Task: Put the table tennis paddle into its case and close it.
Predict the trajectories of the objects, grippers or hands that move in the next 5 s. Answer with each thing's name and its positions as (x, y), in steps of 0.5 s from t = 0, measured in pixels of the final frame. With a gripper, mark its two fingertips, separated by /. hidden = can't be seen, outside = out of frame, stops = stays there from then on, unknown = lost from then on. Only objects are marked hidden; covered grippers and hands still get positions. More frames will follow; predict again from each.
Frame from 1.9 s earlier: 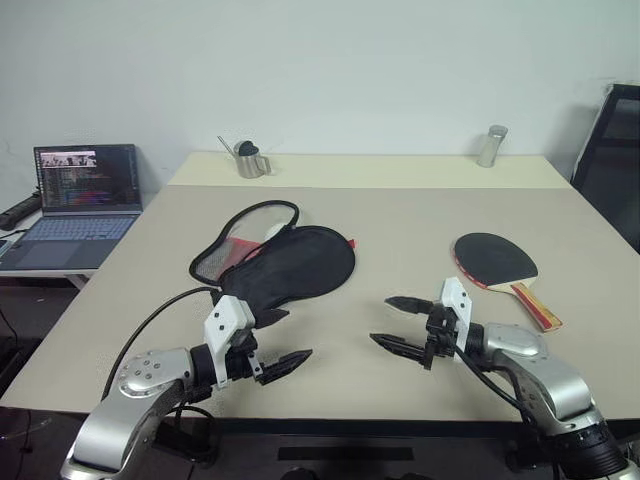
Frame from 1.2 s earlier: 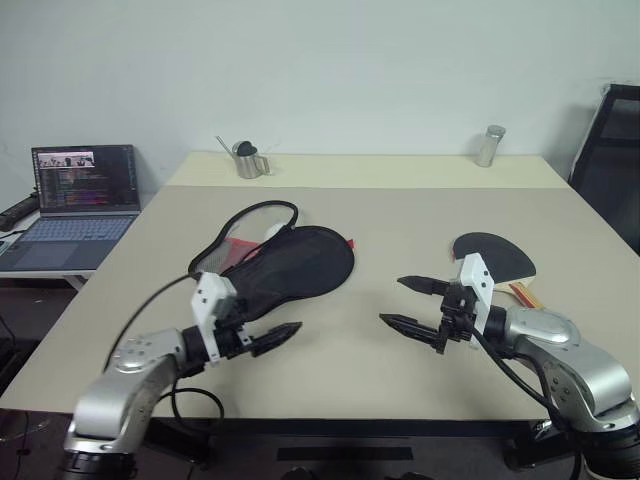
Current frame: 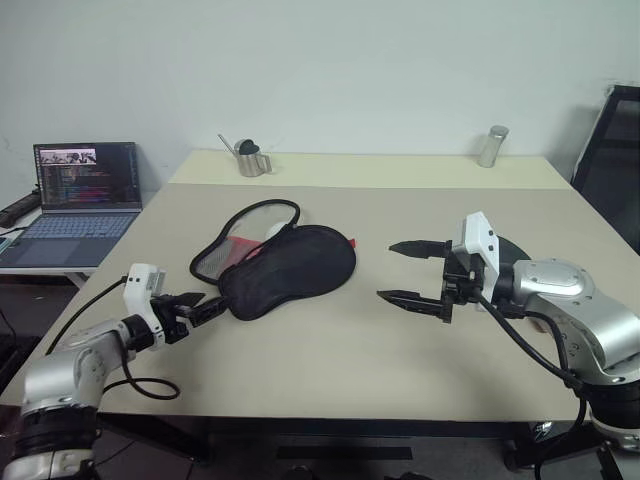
black and red paddle case: (274, 259) (278, 259) (308, 257) (324, 252) (317, 253) (314, 253) (314, 253) (310, 252) (315, 254) (334, 259) (352, 264)
table tennis paddle: (502, 271) (502, 271) (502, 271) (502, 271) (492, 268) stops
white plush zipper charm: (278, 234) (281, 233) (288, 234) (292, 234) (284, 236) (282, 236) (282, 236) (278, 235) (280, 235) (291, 234) (302, 234)
left gripper: (206, 294)/(229, 301) (243, 290)/(256, 297) (300, 291)/(308, 296) (337, 290)/(344, 294) (317, 309)/(337, 324) (278, 295)/(300, 319) (256, 263)/(277, 290) (256, 260)/(277, 287) (263, 255)/(284, 283) (275, 252)/(294, 283) (287, 250)/(304, 283)
right gripper: (389, 248)/(376, 292) (389, 249)/(376, 293) (394, 249)/(380, 293) (399, 251)/(383, 295) (403, 253)/(386, 293) (377, 257)/(357, 280) (368, 264)/(353, 282) (352, 270)/(342, 284) (358, 276)/(353, 284) (387, 277)/(383, 284) (417, 279)/(413, 284)

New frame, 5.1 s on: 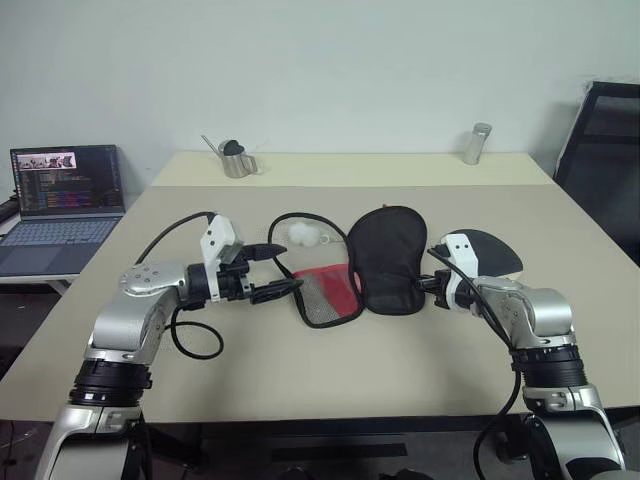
table tennis paddle: (488, 266) (488, 266) (488, 266) (485, 264) (481, 260) (476, 257) (408, 237) (388, 246) (385, 251) stops
left gripper: (288, 249)/(304, 281) (298, 248)/(313, 282) (308, 247)/(322, 284) (315, 245)/(325, 283) (311, 244)/(322, 282) (307, 243)/(320, 280) (296, 245)/(310, 280) stops
right gripper: (418, 278)/(414, 283) (458, 268)/(444, 280) (499, 258)/(473, 277) (509, 265)/(483, 284) (502, 269)/(482, 283) (494, 274)/(480, 283) (426, 262)/(414, 268) (400, 269)/(390, 274) (395, 272)/(385, 278) stops

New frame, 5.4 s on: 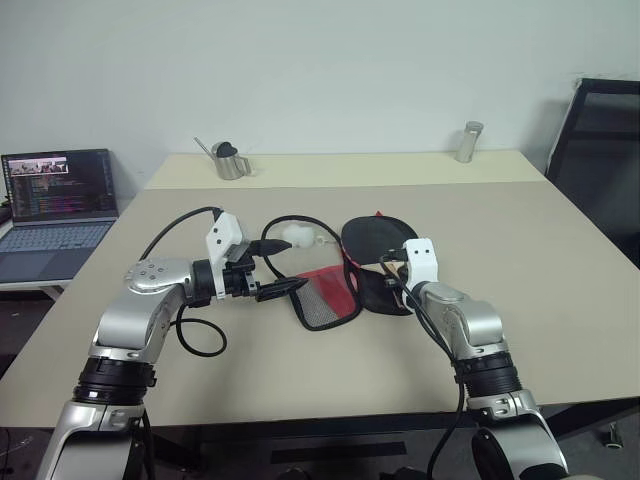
black and red paddle case: (346, 268) (349, 268) (349, 268) (349, 268) (352, 266) (355, 263) (372, 257) (387, 260) (384, 260) (377, 260) (371, 259)
left gripper: (293, 245)/(309, 280) (293, 245)/(309, 280) (293, 245)/(309, 280) (289, 248)/(306, 282) (292, 246)/(309, 277) (294, 244)/(312, 271) (326, 215)/(342, 244) (364, 228)/(377, 259) (301, 218)/(317, 250) (293, 222)/(310, 254) (286, 226)/(303, 258)
right gripper: (395, 273)/(385, 281) (398, 273)/(388, 281) (399, 273)/(388, 281) (394, 260)/(370, 275) (404, 248)/(382, 269) (415, 236)/(393, 263) (443, 231)/(420, 262) (465, 229)/(440, 254) (446, 250)/(420, 260) (423, 258)/(405, 266) (400, 266)/(390, 272)

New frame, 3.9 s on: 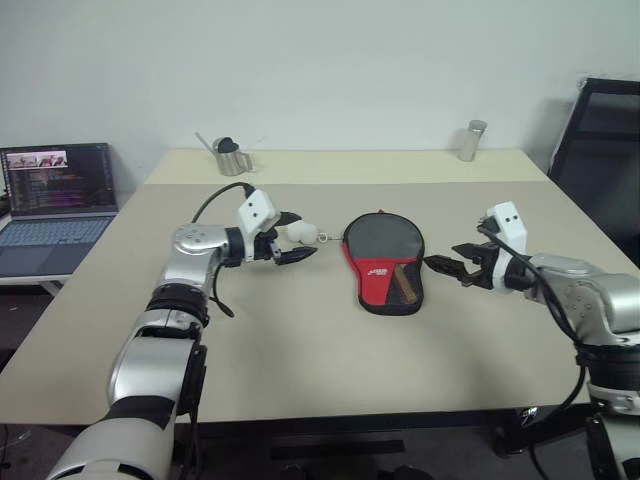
black and red paddle case: (385, 260) (379, 260) (372, 259) (366, 259) (357, 269) (344, 302) (339, 327) (342, 334) (343, 335) stops
table tennis paddle: (387, 252) (381, 252) (374, 251) (368, 251) (359, 261) (346, 293) (341, 317) (345, 324) (346, 325) stops
white plush zipper charm: (302, 232) (297, 233) (291, 234) (286, 235) (282, 237) (284, 247) (286, 258) (288, 262) (290, 261) (292, 260) (296, 259)
left gripper: (302, 217)/(318, 249) (295, 221)/(311, 253) (287, 226)/(304, 257) (279, 233)/(296, 264) (271, 252)/(286, 284) (273, 275)/(284, 311) (278, 291)/(285, 331) (280, 293)/(287, 333) (271, 283)/(282, 320) (259, 260)/(278, 287) (264, 241)/(290, 259)
right gripper: (451, 248)/(423, 259) (428, 256)/(408, 265) (405, 264)/(393, 271) (385, 271)/(380, 276) (375, 281)/(370, 286) (365, 314)/(360, 319) (361, 339)/(356, 345) (375, 343)/(361, 351) (376, 319)/(351, 338) (346, 295)/(326, 327) (329, 305)/(310, 339)

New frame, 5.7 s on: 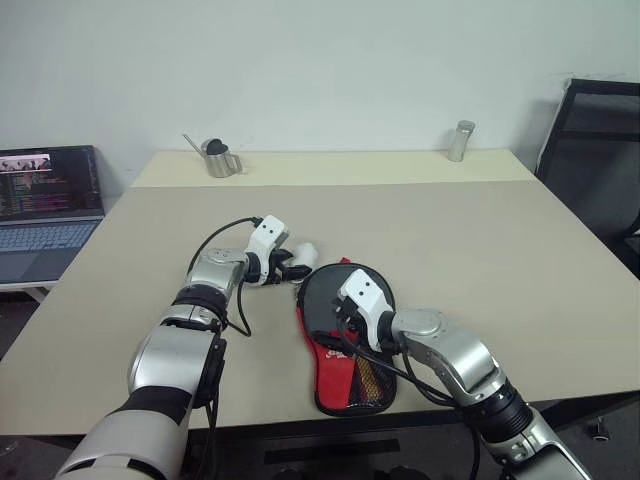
white plush zipper charm: (303, 260) (299, 261) (291, 260) (322, 235) (376, 237) (430, 254) (426, 267) (412, 269) stops
left gripper: (294, 255)/(313, 270) (294, 260)/(303, 266) (284, 257)/(293, 264) (318, 234)/(326, 240) (371, 238)/(375, 246) (423, 251)/(423, 262) (425, 251)/(429, 275) (391, 243)/(407, 282) (365, 264)/(381, 295) (338, 285)/(355, 308) (344, 286)/(359, 313)
right gripper: (329, 303)/(310, 335) (329, 297)/(312, 321) (331, 296)/(315, 319) (340, 302)/(322, 324) (341, 305)/(324, 326) (338, 308)/(322, 328) (335, 309)/(318, 330) (350, 296)/(331, 316) (379, 275)/(357, 293) (408, 253)/(382, 271) (411, 252)/(388, 263)

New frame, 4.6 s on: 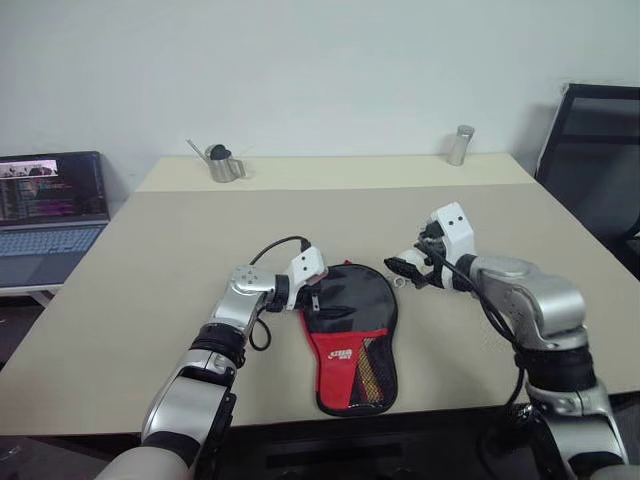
black and red paddle case: (350, 336) (351, 336) (351, 337) (353, 337) (358, 339) (361, 341) (365, 345) (365, 346) (367, 350) stops
table tennis paddle: (352, 326) (353, 326) (353, 327) (355, 327) (360, 329) (363, 331) (367, 335) (367, 336) (369, 340) stops
white plush zipper charm: (410, 265) (411, 265) (412, 264) (417, 270) (438, 297) (429, 349) (430, 377) (420, 387) (425, 414) (418, 430) (411, 446)
left gripper: (339, 286)/(356, 310) (345, 286)/(359, 313) (351, 286)/(362, 316) (357, 286)/(366, 320) (361, 288)/(369, 325) (363, 290)/(373, 327) (369, 294)/(379, 331) (374, 296)/(383, 333) (384, 300)/(394, 338) stops
right gripper: (412, 249)/(384, 261) (411, 253)/(389, 263) (410, 256)/(395, 266) (413, 264)/(403, 273) (434, 291)/(423, 299) (424, 342)/(413, 350) (423, 371)/(412, 379) (412, 381)/(402, 388) (414, 409)/(404, 416) (408, 429)/(397, 436) (401, 450)/(390, 457)

